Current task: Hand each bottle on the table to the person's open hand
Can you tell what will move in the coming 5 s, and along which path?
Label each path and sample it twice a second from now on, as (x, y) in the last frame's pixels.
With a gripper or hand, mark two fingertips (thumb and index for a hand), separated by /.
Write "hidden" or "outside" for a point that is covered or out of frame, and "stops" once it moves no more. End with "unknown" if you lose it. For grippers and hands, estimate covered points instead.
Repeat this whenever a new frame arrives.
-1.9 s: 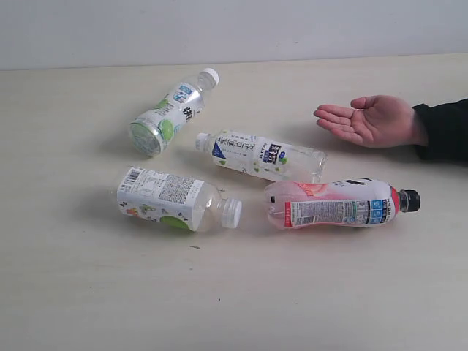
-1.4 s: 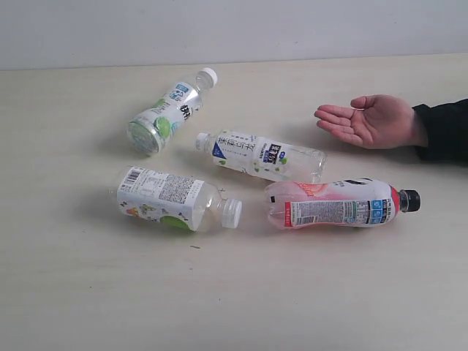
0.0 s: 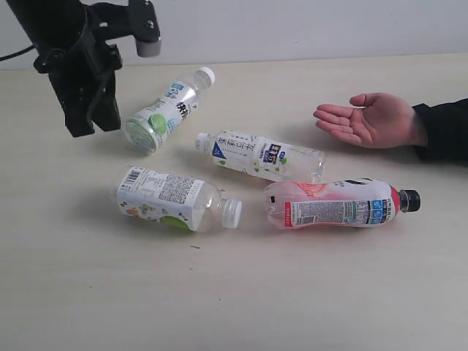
wide bottle with butterfly label: (175, 200) (175, 200) (175, 200) (174, 200) (167, 203) (163, 187) (206, 156) (308, 65) (361, 65) (368, 74) (380, 92)
robot's left gripper: (116, 125)/(116, 125) (177, 140)/(151, 183) (191, 169)/(166, 219) (194, 181)/(171, 228) (177, 199)/(160, 232) (171, 178)/(168, 215) (196, 149)/(221, 181) (302, 14)/(365, 2) (379, 69)/(438, 52) (369, 76)/(414, 52) (388, 99)/(427, 72)

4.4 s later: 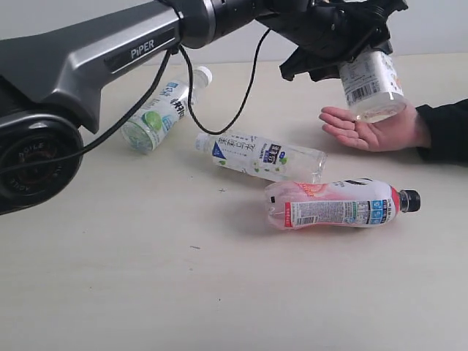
wide bottle with butterfly label: (366, 72) (380, 92) (379, 93) (378, 97) (378, 101) (379, 103) (373, 101) (370, 98) hidden hidden hidden
person's hand: (353, 103)/(322, 110) (355, 101)/(325, 108) (357, 98)/(328, 107) (361, 95)/(331, 106) (363, 94)/(333, 106) (363, 94)/(333, 107) (363, 93)/(331, 109) (362, 90)/(323, 107) outside outside outside
robot's left gripper: (367, 77)/(413, 55) (388, 98)/(427, 71) (387, 99)/(425, 72) (383, 110)/(419, 85) (383, 112)/(420, 87) (383, 114)/(420, 89) (376, 120)/(428, 86) (371, 120)/(424, 88) (371, 91)/(428, 60) (411, 55)/(418, 52) (394, 52)/(395, 52)

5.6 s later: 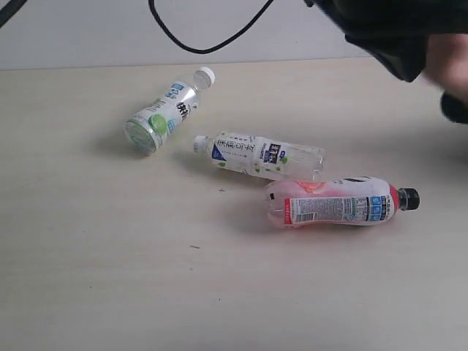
pink bottle with black cap: (338, 202) (338, 203) (339, 203) (339, 203) (339, 203) (339, 203) (332, 211) (372, 126) (390, 79) (401, 34) (411, 14)
robot's left gripper: (422, 71)/(423, 71) (335, 121)/(335, 121) (320, 184)/(328, 228) (322, 176)/(330, 245) (319, 178)/(326, 245) (314, 194)/(319, 258) (304, 211)/(307, 254) (333, 148)/(359, 194) (360, 94)/(415, 122) (392, 48)/(465, 38) outside

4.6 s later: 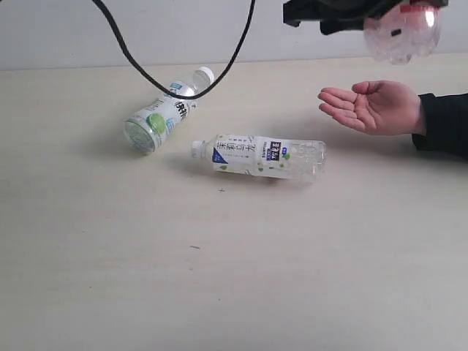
pink bottle with black cap: (403, 22) (413, 11) (389, 37) (379, 69) (376, 93) (374, 105) (367, 105) (365, 103) (366, 101) (369, 100) (372, 98)
clear bottle with white and blue tea label: (260, 156) (260, 156) (260, 156) (260, 156) (260, 156) (261, 158) (266, 153) (270, 152) stops
person's hand: (352, 88)/(321, 90) (352, 88)/(321, 89) (352, 88)/(321, 89) (352, 88)/(322, 90) (352, 88)/(322, 91) (355, 87)/(323, 94) (355, 86)/(323, 94) (354, 85)/(323, 93) (356, 83)/(323, 92) (358, 81)/(324, 91) (361, 78)/(324, 89)
robot's left gripper: (401, 21)/outside outside (402, 72)/(451, 42) (390, 119)/(433, 95) (396, 127)/(439, 103) (394, 139)/(436, 116) (385, 139)/(425, 115) (382, 137)/(422, 112) (380, 135)/(420, 111) (371, 136)/(429, 104) (373, 124)/(434, 94)

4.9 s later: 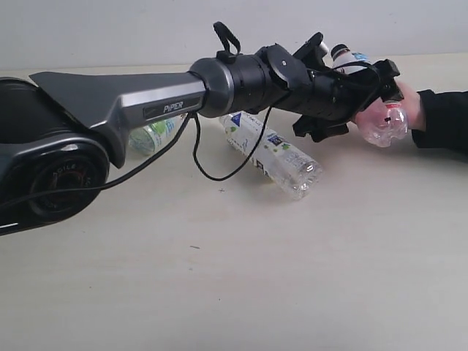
bottle with green lime label: (167, 113) (167, 113) (167, 113) (167, 113) (167, 113) (167, 113) (167, 113) (167, 113) (167, 113) (167, 113) (169, 99)
person's hand: (360, 79)/(324, 91) (368, 74)/(325, 83) outside outside outside outside (348, 91)/(320, 96) (349, 92)/(320, 99) (350, 90)/(321, 97) stops
robot's left gripper: (370, 134)/(428, 105) (396, 82)/(457, 61) (398, 67)/(399, 67) (272, 53)/(272, 53) (144, 40)/(144, 40) (79, 68)/(80, 68) (142, 81)/(143, 82) (175, 65)/(176, 66) (154, 87)/(198, 117) (165, 105)/(193, 126) (162, 85)/(190, 102)

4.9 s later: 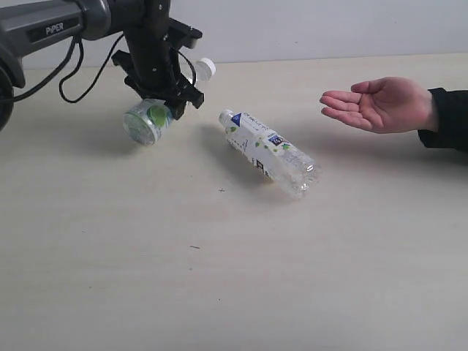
bottle with green lime label: (167, 103) (179, 83) (213, 65) (315, 57) (337, 69) (359, 82) (376, 92) (376, 96) stops
person's hand: (351, 88)/(323, 94) (351, 88)/(323, 94) (352, 88)/(323, 95) (353, 87)/(324, 96) (358, 86)/(328, 97) (362, 84)/(333, 97) (366, 83)/(337, 99) stops
robot's left gripper: (162, 99)/(188, 116) (165, 71)/(199, 86) (187, 57)/(231, 64) (328, 51)/(391, 43) (403, 65)/(466, 41) (388, 94)/(435, 70) (379, 121)/(422, 99) (383, 122)/(425, 98) (381, 119)/(427, 93) (376, 122)/(433, 89) (374, 122)/(435, 100)

